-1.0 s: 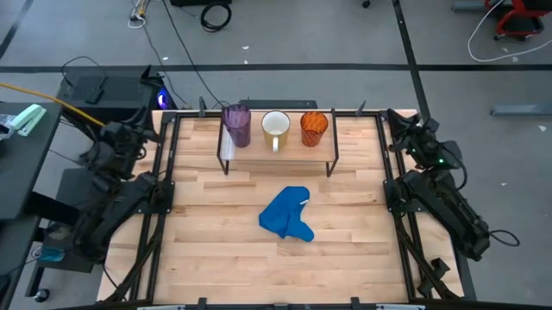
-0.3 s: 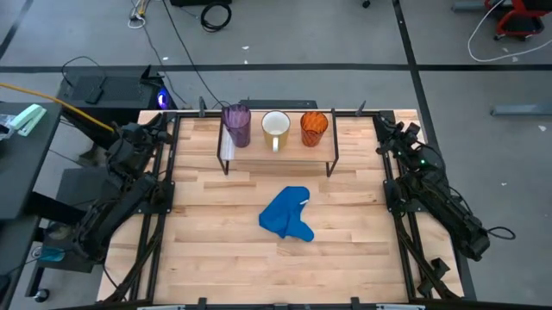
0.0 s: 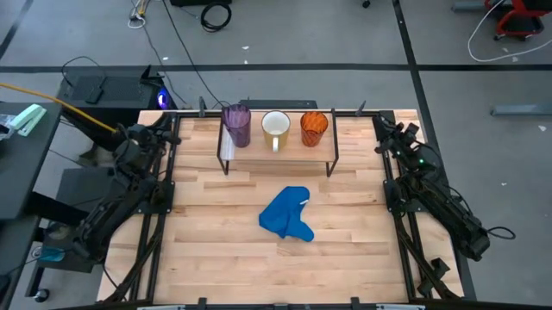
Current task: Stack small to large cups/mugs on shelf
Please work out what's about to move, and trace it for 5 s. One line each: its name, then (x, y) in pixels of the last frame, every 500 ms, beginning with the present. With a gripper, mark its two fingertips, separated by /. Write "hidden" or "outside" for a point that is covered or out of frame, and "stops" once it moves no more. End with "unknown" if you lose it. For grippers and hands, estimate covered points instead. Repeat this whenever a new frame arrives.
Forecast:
robot's right gripper: (373, 116)/(373, 116) (369, 120)/(369, 120) (367, 122)/(368, 122) stops

